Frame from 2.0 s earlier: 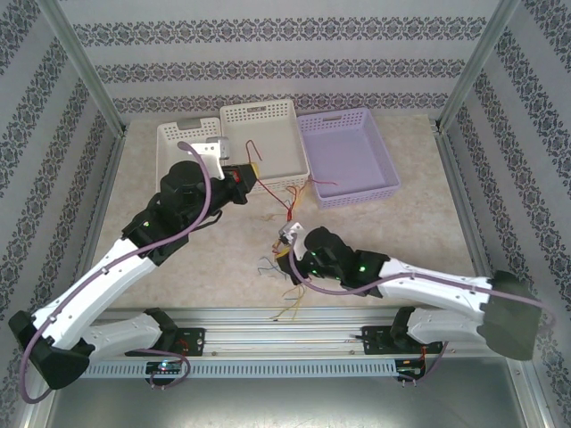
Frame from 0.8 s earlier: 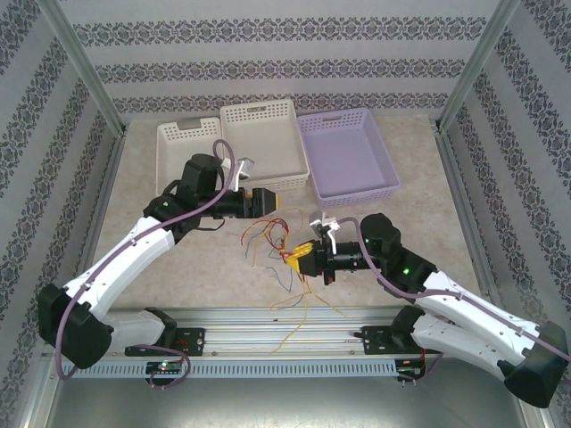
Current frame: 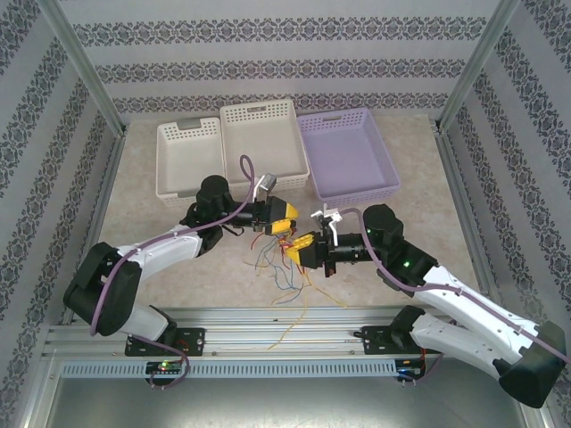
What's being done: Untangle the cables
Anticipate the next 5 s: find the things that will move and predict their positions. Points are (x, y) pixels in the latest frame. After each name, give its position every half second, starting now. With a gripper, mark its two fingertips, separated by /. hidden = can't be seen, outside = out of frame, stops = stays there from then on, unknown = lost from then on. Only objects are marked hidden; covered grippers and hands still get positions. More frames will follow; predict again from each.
bundle of red, yellow and blue cables: (287, 266) (297, 259) (295, 258) (294, 257) (292, 257) (288, 252) (285, 247) (278, 243) (261, 245) (252, 247) (248, 246)
thin blue cable: (284, 272) (292, 267) (291, 268) (291, 270) (290, 272) (296, 270) (303, 268) (303, 265) (280, 259) (267, 259) (262, 259)
robot's left gripper: (296, 223)/(297, 215) (288, 225)/(295, 220) (278, 233)/(287, 231) (274, 217)/(284, 208) (273, 209)/(281, 199) (277, 206)/(277, 205) (253, 204)/(253, 203) (235, 213)/(236, 213) (221, 213)/(222, 212) (227, 206)/(228, 205) (227, 201)/(228, 200)
robot's right gripper: (287, 252)/(287, 251) (300, 241)/(300, 240) (306, 236)/(306, 235) (303, 246)/(303, 245) (301, 253)/(301, 252) (301, 253)/(301, 252) (320, 243)/(320, 243) (333, 234)/(333, 234) (345, 221)/(360, 220) (288, 247)/(299, 240) (266, 252)/(278, 243)

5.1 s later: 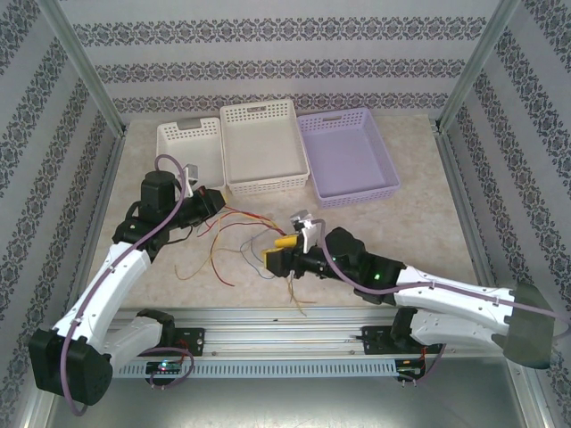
bundle of red, yellow and blue cables: (247, 245) (249, 244) (249, 244) (250, 243) (252, 243) (251, 243) (255, 237) (254, 241) (241, 254) stops
thin blue cable: (261, 259) (261, 259) (266, 260) (269, 260) (269, 259) (275, 252) (311, 235) (358, 223) (451, 230) (377, 212) (348, 181)
robot's left gripper: (226, 199)/(227, 198) (228, 197)/(229, 197) (228, 196)/(229, 196) (229, 198)/(230, 197) (230, 203)/(231, 202) (222, 199)/(223, 199) (221, 213)/(222, 213) (212, 217)/(214, 217) (203, 218)/(204, 219) stops
robot's right gripper: (262, 253)/(275, 244) (236, 258)/(252, 249) (240, 248)/(256, 243) (243, 241)/(254, 239) (248, 233)/(252, 232) (267, 234)/(267, 234) (334, 206)/(335, 206) (386, 205)/(386, 205) (434, 207)/(434, 207) (396, 178)/(396, 178) (332, 131)/(332, 131)

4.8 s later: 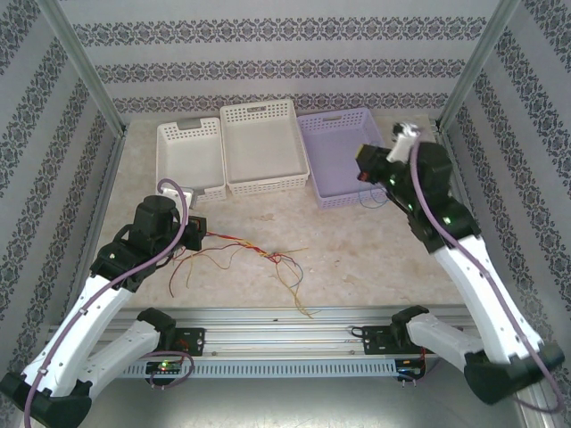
bundle of red, yellow and blue cables: (243, 254) (243, 254) (243, 254) (248, 254) (256, 249) (261, 246) (261, 245) (261, 246) (264, 248) (273, 235) (276, 231)
thin blue cable: (372, 191) (311, 165) (276, 153) (266, 153) stops
robot's left gripper: (202, 220)/(204, 221) (202, 221)/(204, 221) (203, 221)/(204, 221) (205, 221)/(206, 221) (229, 203)/(230, 203) (237, 200)/(239, 200) (237, 200)/(239, 200) (238, 198)/(239, 198) (239, 200)/(241, 200) (242, 202)/(243, 202) (248, 203)/(249, 203)
robot's right gripper: (362, 148)/(362, 148) (290, 106)/(290, 106) (264, 118)/(270, 119) (272, 128)/(286, 127) (289, 222)/(303, 216) (300, 256)/(311, 251) (299, 251)/(306, 248) (291, 249)/(299, 244) (280, 253)/(284, 251) (308, 225)/(309, 225) (321, 221)/(323, 221)

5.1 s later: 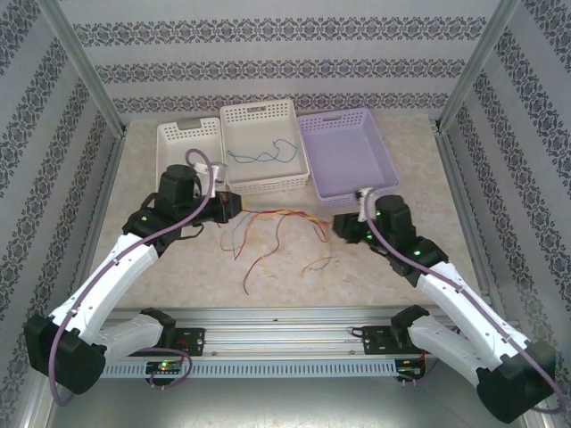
bundle of red, yellow and blue cables: (277, 231) (265, 235) (259, 238) (262, 238) (266, 238) (266, 241) (265, 242) (266, 243) stops
robot's left gripper: (243, 201)/(244, 201) (225, 195)/(226, 195) (230, 198)/(232, 197) (233, 196)/(234, 196) (238, 194)/(239, 194) (240, 195)/(241, 195) (240, 195)/(241, 195) (239, 196)/(240, 196) (235, 196)/(236, 196) (239, 199)/(241, 199) (240, 200)/(241, 200)
robot's right gripper: (332, 218)/(339, 217) (348, 222)/(361, 223) (301, 246)/(312, 242) (310, 254)/(320, 250) (311, 244)/(317, 242) (293, 252)/(297, 249) (292, 256)/(294, 254) (305, 246)/(305, 246) (350, 225)/(350, 225) (296, 244)/(303, 238) (287, 237)/(290, 233)

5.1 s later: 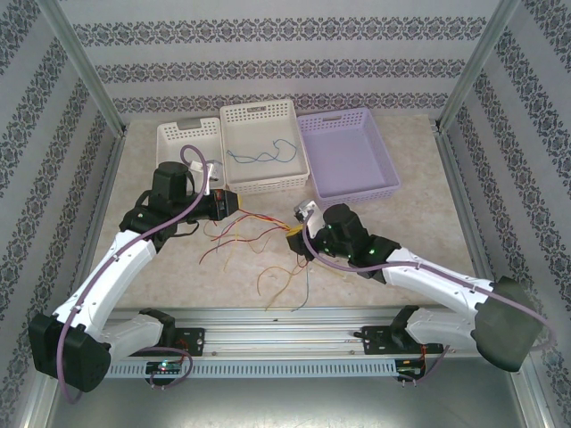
robot's right gripper: (286, 236)/(290, 233) (286, 233)/(286, 233) (289, 223)/(290, 223) (279, 240)/(290, 230) (288, 234)/(289, 233) (319, 212)/(326, 209) (324, 221)/(327, 220) (307, 255)/(315, 251) (316, 251)/(316, 251) (311, 256)/(319, 252) (303, 247)/(307, 245)

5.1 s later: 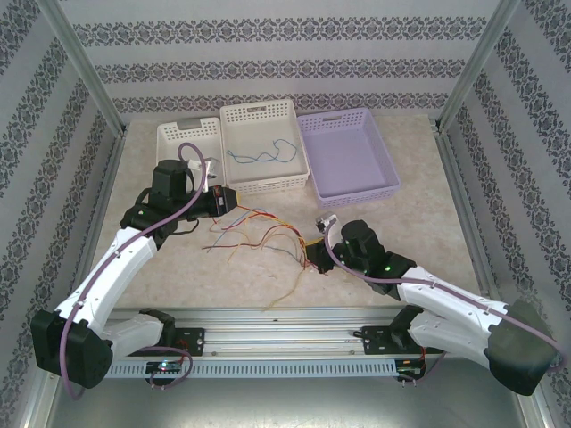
bundle of red, yellow and blue cables: (271, 238) (275, 235) (281, 237) (269, 240) (265, 232) (268, 240) (270, 241) (269, 231) stops
robot's left gripper: (238, 197)/(239, 197) (238, 197)/(239, 197) (231, 198)/(232, 198) (234, 198)/(235, 198) (236, 191)/(237, 191) (247, 197)/(248, 197) (249, 185)/(249, 185) (246, 177)/(246, 177) stops
robot's right gripper: (304, 247)/(306, 246) (312, 238)/(312, 238) (366, 216)/(366, 216) (323, 246)/(331, 244) (318, 257)/(326, 254) (301, 262)/(309, 257) (295, 270)/(300, 260) (290, 278)/(296, 269) (293, 265)/(301, 256) (300, 266)/(311, 256) (292, 262)/(304, 252)

